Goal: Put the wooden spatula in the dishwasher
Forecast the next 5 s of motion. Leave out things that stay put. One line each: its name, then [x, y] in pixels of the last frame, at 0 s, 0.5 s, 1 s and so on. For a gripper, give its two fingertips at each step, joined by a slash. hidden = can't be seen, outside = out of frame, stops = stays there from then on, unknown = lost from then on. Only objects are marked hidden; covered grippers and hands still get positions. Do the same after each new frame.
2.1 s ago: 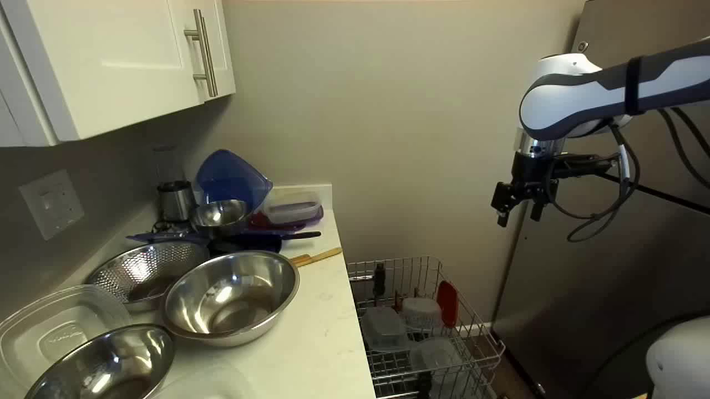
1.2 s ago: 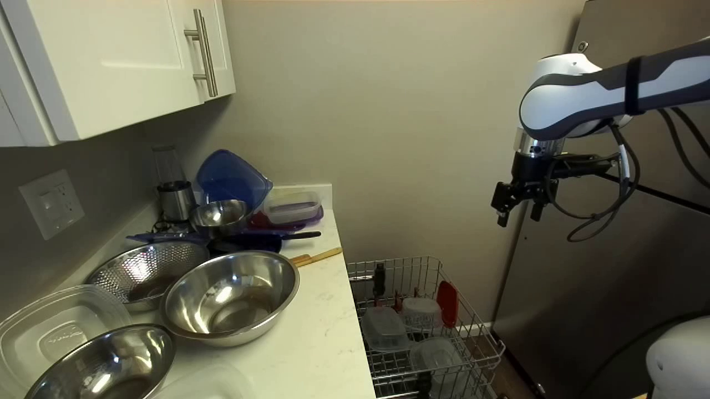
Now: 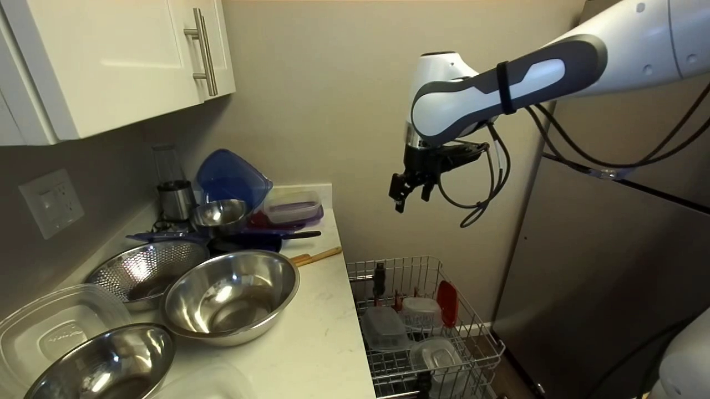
gripper: [425, 200]/[401, 211] [407, 203]/[393, 220] [405, 204]/[392, 223] [401, 203]/[389, 222] [365, 211]/[361, 231] [341, 220]/[347, 238] [325, 231]/[339, 246] [322, 240]/[338, 253] [327, 243]/[343, 256] [329, 246]/[344, 258] [331, 250]/[340, 257]

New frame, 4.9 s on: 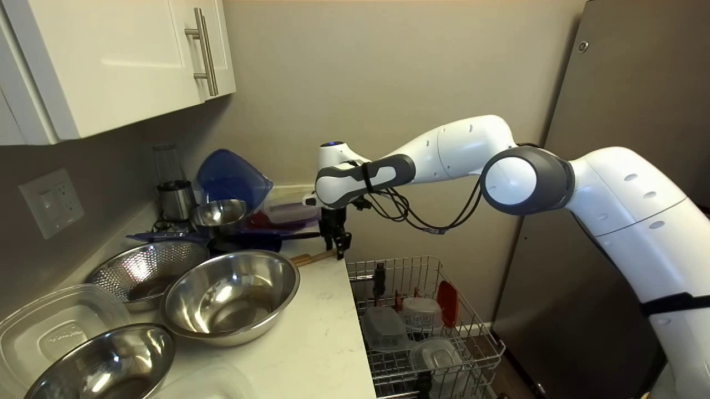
wooden spatula: [312, 259] [310, 261] [320, 251] [335, 235] [351, 224] [369, 230] [387, 236] [397, 241] [398, 245] [399, 246] [394, 252]
wooden utensil: [290, 263] [290, 263] [289, 258] [289, 252] stops
gripper: [331, 250]/[341, 258] [333, 251]/[338, 255] [345, 232]/[349, 236] [372, 203]/[375, 207] [388, 193]/[391, 198] [412, 176]/[416, 180] [428, 195]/[430, 199] [430, 224]/[432, 229] [429, 227]/[431, 231] [431, 226]/[434, 231] [430, 235]/[433, 238]

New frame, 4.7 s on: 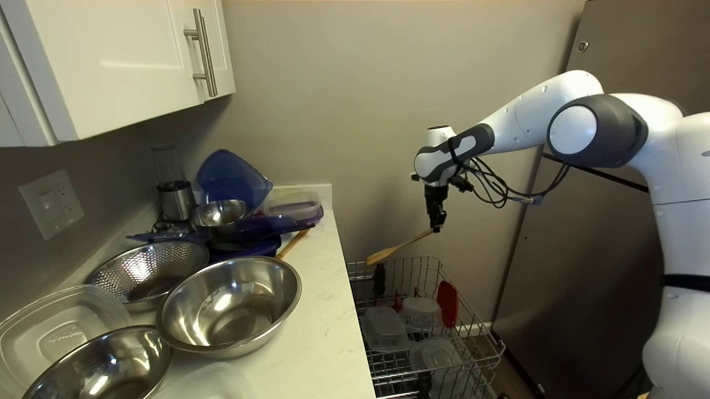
wooden spatula: [399, 246] [390, 257] [384, 261] [379, 264] [375, 267] [374, 268] [374, 268] [373, 275] [374, 288] [375, 299] [375, 299]
gripper: [434, 228]/[437, 232] [425, 241]/[427, 244] [413, 246]/[415, 249] [407, 247]/[409, 251] [407, 249]/[408, 253] [407, 249]/[408, 253] [405, 250]/[407, 254] [401, 257]/[404, 261] [397, 257]/[400, 264] [396, 252]/[402, 265] [394, 251]/[401, 265]

